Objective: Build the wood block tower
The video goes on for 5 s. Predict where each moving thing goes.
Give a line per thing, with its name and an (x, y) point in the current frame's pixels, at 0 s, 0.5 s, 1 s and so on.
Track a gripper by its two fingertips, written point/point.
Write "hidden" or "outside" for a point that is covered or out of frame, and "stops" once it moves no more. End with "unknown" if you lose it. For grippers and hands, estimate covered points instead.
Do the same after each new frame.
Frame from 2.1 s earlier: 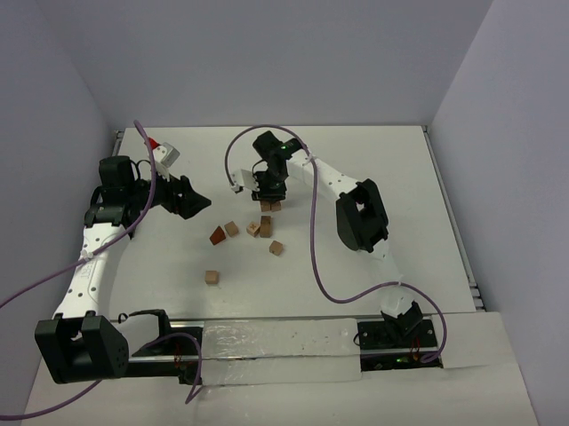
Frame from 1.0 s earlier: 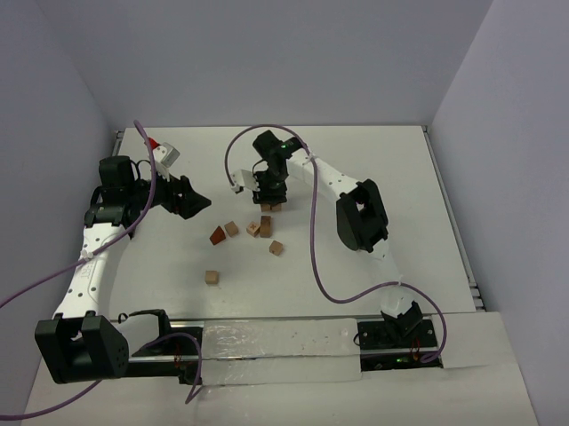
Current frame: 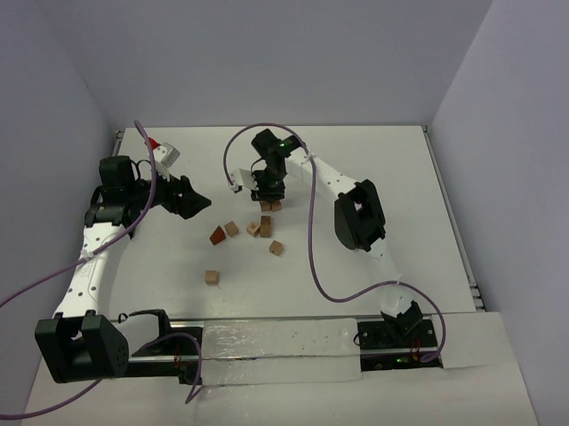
long wooden block: hidden hidden hidden hidden hidden (269, 196) (269, 196) (269, 196) (267, 196) (264, 196) (251, 201)
robot's left gripper: (192, 187)/(211, 200) (192, 187)/(211, 200) (192, 187)/(211, 200) (192, 187)/(211, 200) (193, 186)/(211, 200) (230, 166)/(232, 179) (264, 180)/(262, 191) (266, 185)/(262, 197) (267, 187)/(262, 200) (264, 189)/(260, 200) (248, 191)/(244, 204)
robot's right gripper: (270, 204)/(266, 193) (271, 205)/(266, 193) (271, 206)/(267, 196) (270, 205)/(267, 197) (269, 199)/(266, 187) (297, 184)/(306, 165) (313, 197)/(325, 180) stops

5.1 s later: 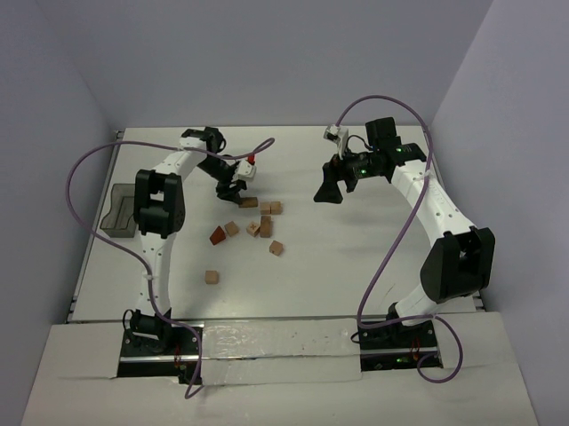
long wooden block: (248, 202) (244, 203) (242, 203) (241, 203) (241, 203) (242, 204) (243, 204) (243, 203) (248, 200) (264, 193) (272, 199)
robot's left gripper: (246, 191)/(242, 205) (243, 191)/(239, 207) (242, 187)/(241, 203) (240, 197)/(245, 207) (241, 192)/(246, 200) (240, 191)/(247, 202) (240, 196)/(247, 207) (239, 201)/(243, 207) (243, 202)/(244, 209) (263, 191)/(263, 198) (271, 196)/(271, 203)
robot's right gripper: (315, 198)/(325, 181) (314, 202)/(324, 185) (314, 209)/(324, 192) (314, 211)/(324, 195) (314, 210)/(325, 195) (315, 211)/(326, 195) (314, 211)/(326, 196) (314, 211)/(326, 196) (316, 210)/(327, 194) (332, 206)/(347, 194) (341, 206)/(358, 196)

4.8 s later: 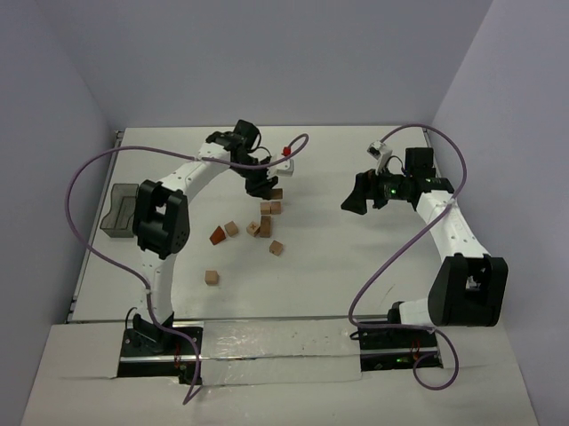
plain wooden cube: (232, 229) (232, 229) (232, 229) (232, 229) (232, 229) (232, 229) (232, 229) (232, 229) (232, 229) (239, 222) (246, 226)
robot's left gripper: (271, 191)/(271, 199) (271, 198)/(270, 206) (270, 202)/(269, 209) (269, 201)/(269, 210) (269, 193)/(269, 214) (232, 159)/(240, 182) (218, 210)/(227, 222) (230, 215)/(238, 230) (229, 224)/(234, 235) (233, 220)/(234, 226) (244, 219)/(242, 226)
robot's right gripper: (341, 206)/(358, 196) (342, 206)/(358, 196) (342, 206)/(358, 196) (341, 206)/(357, 196) (341, 206)/(357, 196) (339, 203)/(356, 193) (330, 210)/(347, 199) stops

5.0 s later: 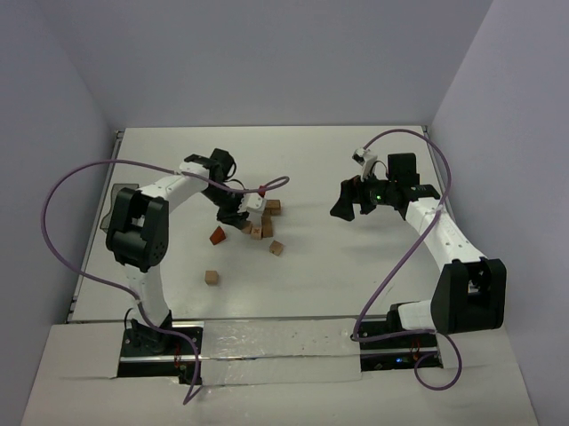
plain wooden cube: (246, 227) (252, 235) (257, 240) stops
wooden cube with window pattern: (256, 233) (261, 238) (268, 241) stops
robot's left gripper: (245, 222)/(243, 228) (251, 230)/(248, 237) (256, 234)/(254, 241) (259, 231)/(253, 246) (250, 197)/(249, 224) (172, 180)/(202, 194) (160, 190)/(192, 192) stops
robot's right gripper: (331, 212)/(348, 201) (331, 212)/(348, 201) (330, 212)/(348, 201) (330, 212)/(348, 201) (313, 211)/(334, 197) (262, 220)/(291, 211) (250, 246)/(280, 242) (251, 235)/(280, 233) (253, 235)/(282, 234) (248, 247)/(277, 246) (244, 238)/(273, 238)

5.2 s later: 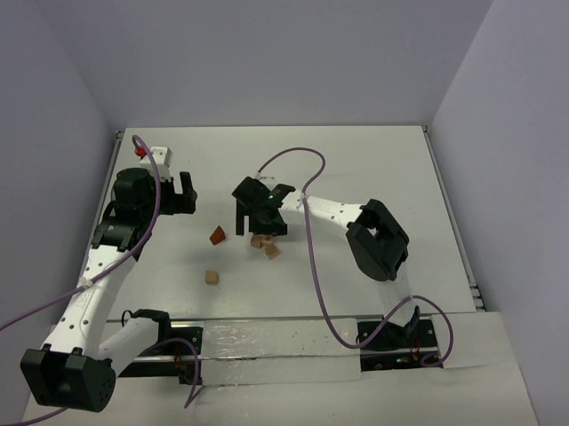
plain wooden cube: (256, 241) (256, 241) (258, 241) (259, 241) (259, 241) (259, 241) (260, 243) (262, 239) (268, 212) (270, 203) (269, 201)
wooden cube with window pattern: (267, 240) (268, 241) (268, 240) (268, 240) (269, 240) (269, 240) (270, 241) (272, 236) (278, 212) (280, 203) (279, 201)
robot's right gripper: (245, 233)/(274, 233) (249, 238)/(278, 237) (254, 245)/(282, 242) (251, 240)/(278, 238) (252, 239)/(278, 237) (252, 238)/(277, 237) (256, 242)/(276, 240) (257, 243)/(278, 241) (259, 211)/(280, 211) (267, 199)/(287, 199) (265, 200)/(285, 200)

